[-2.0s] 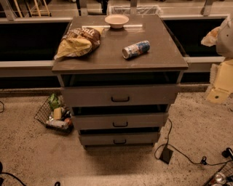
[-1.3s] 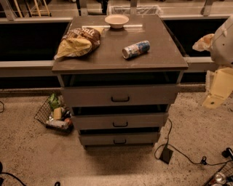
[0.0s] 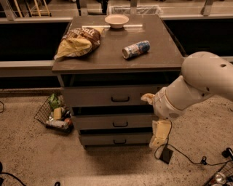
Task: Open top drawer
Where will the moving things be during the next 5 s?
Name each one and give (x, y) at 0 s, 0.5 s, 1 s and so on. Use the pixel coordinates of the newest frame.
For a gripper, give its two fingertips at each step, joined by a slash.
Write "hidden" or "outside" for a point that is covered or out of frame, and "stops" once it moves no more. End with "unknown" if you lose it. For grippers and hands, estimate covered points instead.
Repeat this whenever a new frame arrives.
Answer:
robot gripper: (141, 98)/(152, 147) (143, 98)/(150, 144) (146, 96)/(150, 136) (144, 90)/(149, 129) (142, 88)/(149, 127) (138, 83)/(147, 122) (134, 80)/(144, 117) (136, 79)/(144, 115) (140, 79)/(145, 113) (142, 81)/(146, 109) (142, 84)/(143, 103)

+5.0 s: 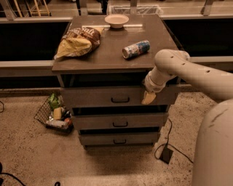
grey drawer with black handle: (120, 92) (121, 95) (121, 97) (121, 97) (121, 98) (121, 97) (121, 97) (121, 97) (122, 98) (122, 102) (122, 105)
robot gripper: (142, 84)/(143, 103) (142, 92)/(144, 105) (142, 96)/(144, 107) (142, 97)/(144, 108) (141, 98)/(144, 109) (138, 91)/(145, 114) (138, 87)/(150, 120) (140, 92)/(154, 125) (142, 97)/(159, 132) (145, 105)/(156, 128) (149, 113)/(153, 123)

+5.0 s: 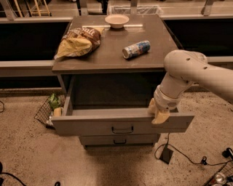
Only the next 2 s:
robot gripper: (149, 113)/(153, 123) (151, 118)/(154, 125) (151, 119)/(154, 126) (150, 117)/(155, 127) (147, 109)/(158, 131)

